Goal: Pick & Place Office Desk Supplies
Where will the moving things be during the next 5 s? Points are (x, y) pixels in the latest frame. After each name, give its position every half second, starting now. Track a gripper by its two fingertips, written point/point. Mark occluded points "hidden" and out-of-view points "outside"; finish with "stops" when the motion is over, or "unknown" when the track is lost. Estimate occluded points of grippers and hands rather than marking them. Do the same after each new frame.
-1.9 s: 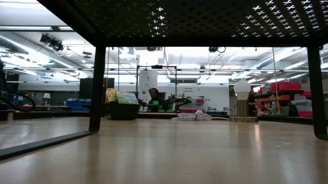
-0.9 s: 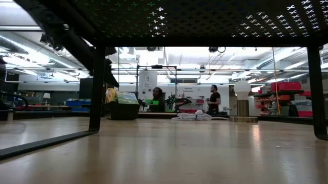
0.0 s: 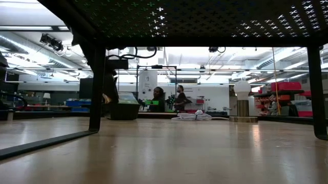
black plastic basket: (122, 111) (122, 111) (122, 111) (125, 111) (134, 111) (146, 112) (157, 111) (169, 110) (175, 109) (175, 112) (175, 112)
yellow supply packet: (109, 99) (109, 98) (110, 100) (114, 99) (125, 97) (138, 97) (149, 96) (159, 95) (165, 96) (163, 99) (163, 100)
green and blue supply box: (127, 100) (127, 100) (127, 100) (130, 100) (139, 100) (151, 99) (162, 99) (172, 98) (178, 97) stops
robot's left gripper: (118, 100)/(117, 103) (121, 95)/(120, 97) (117, 106)/(116, 109) (119, 107)/(119, 107) (123, 106)/(123, 106) (131, 103)/(131, 103) (145, 108)/(144, 109) (158, 99)/(158, 99) (160, 99)/(159, 100) (161, 98)/(157, 101) (162, 90)/(158, 93)
robot's right gripper: (247, 14)/(246, 18) (247, 18)/(246, 22) (248, 18)/(246, 22) (248, 17)/(246, 22) (249, 15)/(246, 20) (236, 34)/(233, 38) (219, 60)/(216, 60) (213, 81)/(209, 81) (214, 82)/(209, 82) (218, 90)/(212, 89) (219, 89)/(213, 89)

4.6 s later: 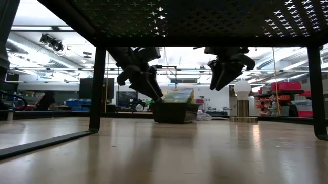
black plastic basket: (175, 112) (175, 112) (175, 112) (175, 112) (175, 112) (176, 112) (182, 113) (187, 113) (191, 113) (194, 113) (198, 113)
yellow supply packet: (163, 100) (163, 100) (163, 100) (163, 100) (163, 100) (163, 100) (168, 99) (170, 99) (173, 99) (177, 99) (184, 100)
green and blue supply box: (178, 98) (178, 98) (178, 98) (178, 98) (178, 98) (180, 98) (188, 98) (191, 98) (195, 98) (198, 98) (203, 98)
robot's left gripper: (161, 96)/(157, 99) (163, 88)/(158, 90) (143, 91)/(142, 94) (143, 98)/(143, 98) (149, 101)/(149, 101) (155, 108)/(155, 108) (164, 111)/(164, 111) (170, 104)/(170, 104) (172, 101)/(171, 101) (170, 104)/(170, 104) (184, 105)/(184, 105)
robot's right gripper: (218, 90)/(212, 89) (219, 89)/(213, 89) (219, 90)/(214, 90) (212, 88)/(210, 87) (215, 90)/(215, 90) (216, 90)/(216, 90) (226, 94)/(225, 94) (225, 95)/(216, 93) (228, 94)/(219, 94) (236, 95)/(226, 95) (235, 93)/(224, 94)

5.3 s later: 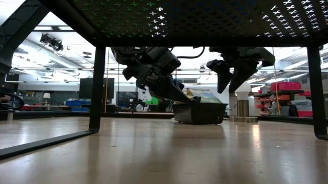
robot's left gripper: (189, 100)/(189, 100) (187, 105)/(187, 105) (181, 100)/(181, 100) (178, 102)/(178, 102) (187, 96)/(187, 96) (186, 98)/(186, 98) (187, 96)/(187, 96) (188, 93)/(188, 93) (189, 93)/(189, 93) (189, 87)/(189, 87) (188, 74)/(188, 74)
robot's right gripper: (231, 92)/(221, 92) (237, 99)/(225, 99) (234, 100)/(223, 99) (234, 99)/(222, 98) (237, 100)/(226, 100) (232, 99)/(223, 98) (232, 112)/(223, 111) (230, 114)/(220, 111) (228, 122)/(227, 122) stops

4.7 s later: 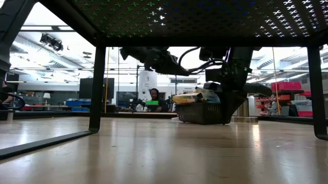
black plastic basket: (203, 113) (203, 113) (203, 112) (202, 108) (202, 102) (206, 87) (210, 69) (216, 53) (231, 46) (240, 45) hidden
yellow supply packet: (188, 98) (188, 98) (187, 98) (187, 94) (188, 88) (194, 74) (198, 65) hidden hidden hidden hidden
green and blue supply box: (209, 98) (209, 98) (208, 99) (205, 95) (204, 90) (209, 75) (212, 67) hidden hidden hidden hidden
robot's left gripper: (189, 74)/(189, 74) (187, 75)/(187, 75) (184, 72)/(184, 72) (180, 67)/(180, 67) (178, 65)/(178, 65) (167, 55)/(167, 55) (163, 60)/(163, 60) (158, 59)/(158, 59) (155, 55)/(155, 55) stops
robot's right gripper: (229, 122)/(229, 122) (226, 122)/(226, 122) (224, 119)/(224, 119) (218, 115)/(218, 115) (216, 112)/(216, 112) (216, 96)/(216, 96) (222, 78)/(222, 78) (227, 59)/(227, 59) (243, 44)/(243, 44) (266, 37)/(266, 37) (279, 16)/(279, 16)

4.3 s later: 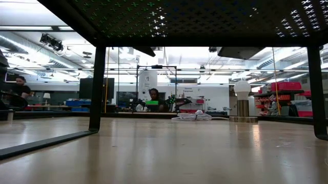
robot's right gripper: (257, 40)/(257, 40) (276, 27)/(276, 27) outside outside outside outside outside outside outside outside outside

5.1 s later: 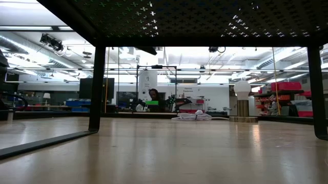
robot's left gripper: (156, 54)/(156, 54) (157, 52)/(157, 52) (158, 42)/(158, 42) outside (70, 2)/(70, 2) (83, 23)/(83, 22) (101, 47)/(101, 47) (105, 66)/(105, 66) (103, 63)/(103, 63) (93, 42)/(93, 42) (91, 52)/(91, 52)
robot's right gripper: outside outside outside outside outside outside outside (277, 18)/(260, 29) (269, 30)/(255, 40) (267, 30)/(255, 41) (263, 43)/(253, 52)

